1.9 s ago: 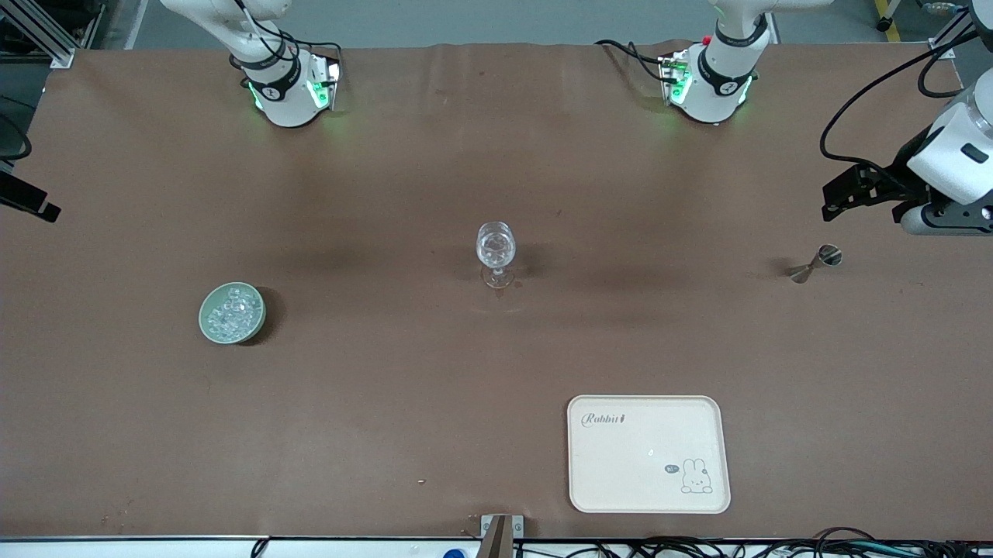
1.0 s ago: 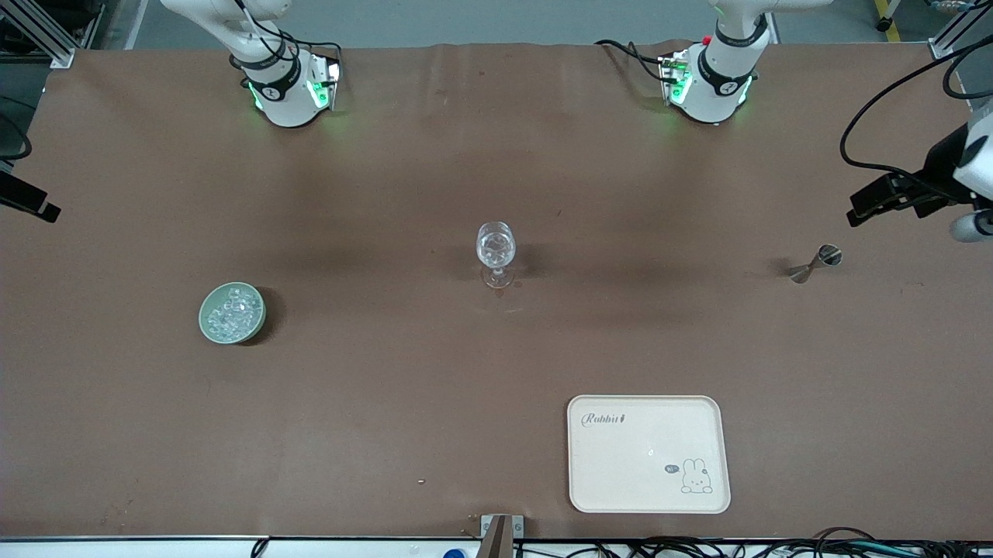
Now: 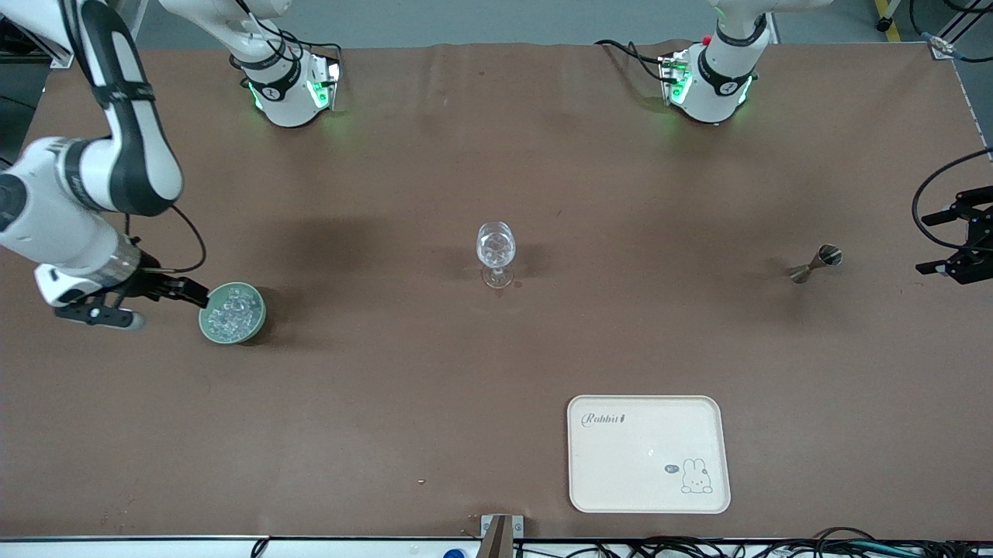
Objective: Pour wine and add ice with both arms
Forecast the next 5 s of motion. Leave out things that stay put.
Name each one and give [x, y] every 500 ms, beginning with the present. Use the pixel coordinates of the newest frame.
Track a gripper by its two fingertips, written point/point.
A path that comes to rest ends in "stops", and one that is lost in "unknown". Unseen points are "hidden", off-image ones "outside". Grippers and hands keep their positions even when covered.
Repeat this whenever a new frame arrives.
metal jigger: [816, 263] [816, 263] [816, 263] [816, 263] [816, 263] [818, 262] [825, 259] [831, 261] [812, 266] [732, 254] [641, 244]
clear ice cube: [244, 305] [244, 305] [244, 305] [244, 305] [244, 305] [244, 305] [244, 304] [241, 302] [205, 302] [138, 282] [101, 245]
robot's left gripper: [919, 269]/[923, 225] [897, 282]/[888, 239] [858, 284]/[851, 244] [828, 281]/[820, 243] [821, 280]/[812, 246] [811, 278]/[804, 253] [812, 267]/[809, 258] [825, 269]/[821, 260] [812, 277]/[809, 266] [720, 260]/[722, 250] [623, 254]/[624, 243]
robot's right gripper: [161, 296]/[204, 303] [204, 304]/[240, 308] [217, 307]/[241, 310] [221, 307]/[242, 310] [221, 307]/[243, 309] [223, 307]/[242, 309] [226, 307]/[240, 309] [227, 307]/[237, 308] [195, 315]/[206, 317] [105, 282]/[119, 284] [50, 219]/[66, 222]

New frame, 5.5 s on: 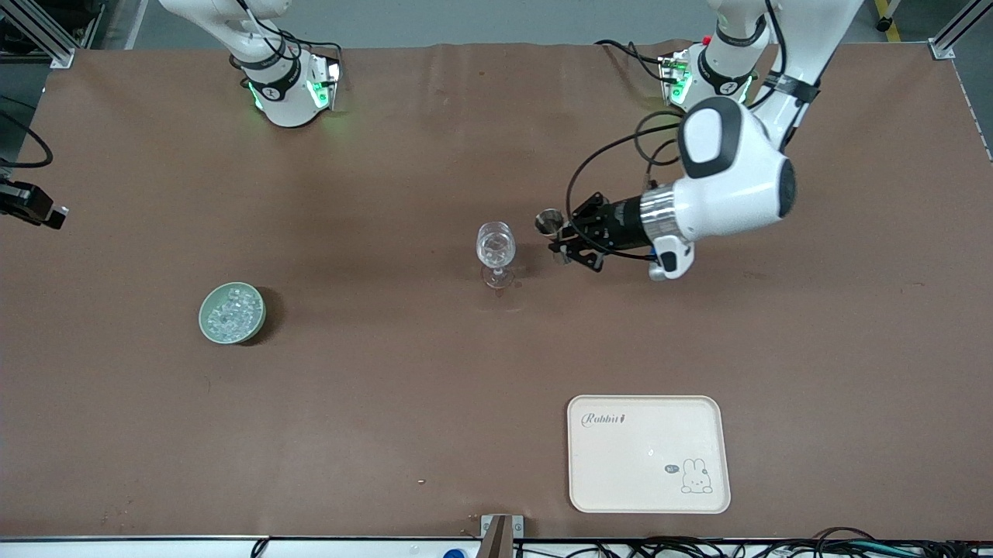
metal jigger: [554, 236] [533, 241] [528, 245] [534, 249] [534, 247] [538, 248] [541, 249] [603, 289] [679, 351] [703, 393] [708, 423]
clear ice cube: [65, 209] [68, 209] [68, 209] [70, 209] [70, 209] [86, 211] [102, 212] [208, 216] [369, 222] [461, 228] [505, 233]
robot's left gripper: [553, 247]/[554, 237] [536, 255]/[538, 245] [523, 254]/[526, 245] [532, 257]/[535, 248] [533, 252]/[537, 244] [532, 250]/[535, 241] [536, 252]/[538, 242] [605, 302]/[604, 291] [679, 363]/[676, 352] [699, 401]/[694, 391] [703, 434]/[696, 424]
robot's right gripper: [45, 219]/[61, 222] [48, 219]/[64, 222] [49, 219]/[65, 222] [50, 219]/[66, 222] [51, 219]/[67, 222] [51, 219]/[67, 222] [60, 220]/[75, 222] [181, 227]/[195, 231] [351, 232]/[364, 237] [453, 239]/[464, 245] [479, 235]/[490, 240]

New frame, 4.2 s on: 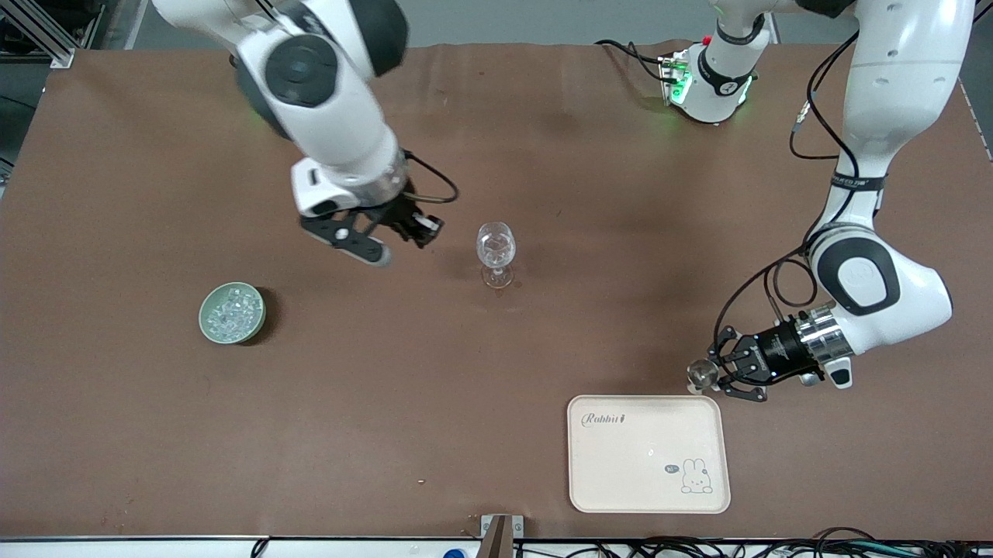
metal jigger: [700, 378] [705, 407] [707, 434] [702, 449] [695, 451] stops
clear ice cube: [439, 225] [483, 230] [511, 233] [510, 232] [509, 233] [508, 235] [506, 238] [497, 247] stops
robot's left gripper: [697, 387]/[692, 376] [700, 417]/[694, 406] [708, 450]/[701, 440] [692, 460]/[685, 451] [698, 466]/[683, 448] [727, 468]/[698, 425] [748, 444]/[738, 399] [809, 463]/[807, 417] [829, 412]/[865, 383] [846, 302]/[906, 295] [808, 200]/[871, 200]
robot's right gripper: [409, 236]/[422, 241] [471, 240]/[482, 246] [484, 230]/[495, 235] [485, 227]/[496, 232] [484, 229]/[495, 234] [484, 230]/[495, 235] [480, 230]/[496, 237] [464, 230]/[502, 249] [308, 226]/[358, 253] [42, 236]/[106, 257] outside/[44, 227]

